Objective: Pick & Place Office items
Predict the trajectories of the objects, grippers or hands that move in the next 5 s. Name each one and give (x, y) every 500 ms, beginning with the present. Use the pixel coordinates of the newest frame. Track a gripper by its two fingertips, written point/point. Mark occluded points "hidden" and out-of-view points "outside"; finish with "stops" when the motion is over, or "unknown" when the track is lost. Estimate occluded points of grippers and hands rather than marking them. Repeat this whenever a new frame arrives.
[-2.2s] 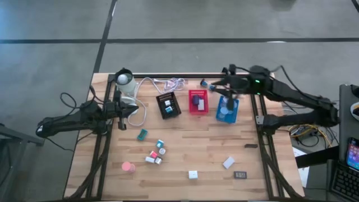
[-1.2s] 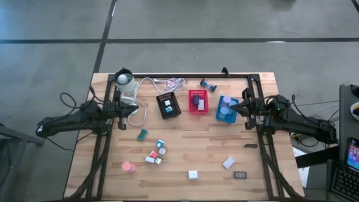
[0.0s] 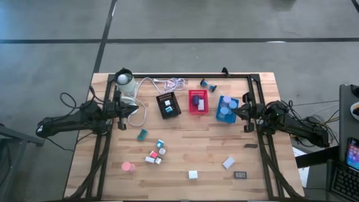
robot's left gripper: (138, 107)/(138, 107) (144, 109)/(144, 109) (155, 114)/(155, 115) (162, 127)/(161, 133) (163, 134)/(159, 144) (163, 137)/(160, 147) (164, 138)/(159, 148) (164, 139)/(160, 149) (164, 138)/(160, 147) stops

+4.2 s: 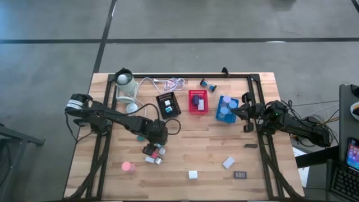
teal and white stamp: (159, 144) (161, 141) (162, 138) (160, 129) (155, 114) (147, 106) (136, 104) (139, 106) (140, 108) (141, 110) (142, 111)
robot's left gripper: (165, 138)/(160, 148) (164, 140)/(161, 147) (165, 139)/(162, 145) (160, 122)/(158, 129) (151, 107)/(152, 114) (140, 103)/(141, 110) (134, 102)/(136, 109) (137, 104)/(138, 111) (138, 105)/(139, 112) (139, 107)/(140, 114) (140, 110)/(141, 117)

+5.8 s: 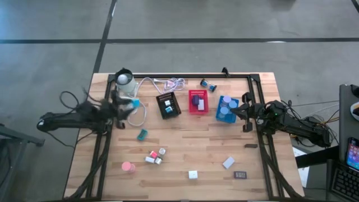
teal and white stamp: (136, 103) (153, 97) (168, 94) (171, 99) (171, 103) stops
robot's left gripper: (134, 100)/(135, 107) (144, 89)/(147, 96) (164, 88)/(167, 95) (168, 95)/(170, 101) (170, 98)/(172, 103) (170, 98)/(172, 105) (166, 96)/(167, 103) (146, 100)/(146, 100) (140, 104)/(140, 104) (138, 107)/(138, 107) (140, 110)/(140, 110)

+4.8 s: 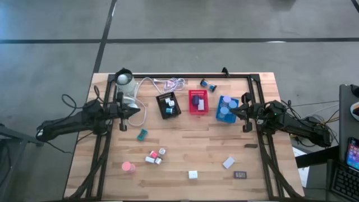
robot's left gripper: (140, 110)/(140, 110) (141, 111)/(141, 111) (141, 111)/(141, 111) (141, 111)/(141, 111) (141, 111)/(141, 111) (141, 110)/(141, 110) (137, 105)/(137, 105) (145, 115)/(145, 115) (133, 133)/(133, 133) (126, 148)/(127, 153) (125, 155)/(126, 167)

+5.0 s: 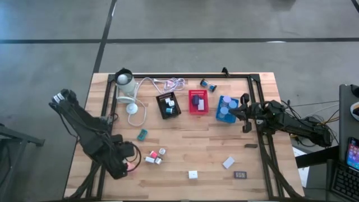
pink hourglass: (128, 167) (128, 167) (128, 167) (128, 167) (132, 163) (138, 157) (144, 150) (146, 139) (148, 129) (149, 128) (149, 126)
robot's left gripper: (125, 155)/(126, 167) (128, 160)/(129, 174) (127, 161)/(127, 175) (127, 159)/(126, 173) (128, 163)/(127, 173) (130, 164)/(127, 172) (141, 141)/(138, 150) (136, 122)/(135, 130) (139, 121)/(138, 129) (139, 119)/(139, 126) (142, 121)/(142, 128)

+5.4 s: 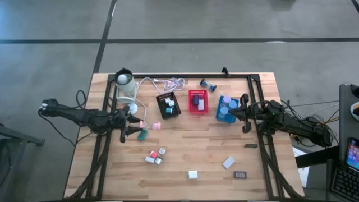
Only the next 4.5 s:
pink hourglass: (150, 125) (150, 126) (159, 125) (171, 120) (186, 112) (201, 110) (210, 106) (213, 99) stops
robot's left gripper: (143, 122)/(142, 129) (143, 123)/(142, 129) (149, 119)/(148, 127) (161, 111)/(160, 120) (175, 99)/(174, 107) (192, 101)/(191, 110) (201, 97)/(200, 105) (202, 90)/(202, 98) stops
robot's right gripper: (228, 111)/(228, 111) (228, 111)/(228, 111) (229, 105)/(229, 105) (229, 105)/(229, 105) (229, 105)/(229, 105) (229, 105)/(229, 105) (231, 111)/(231, 105) (230, 112)/(234, 98) (224, 111)/(228, 97) (215, 110)/(217, 96)

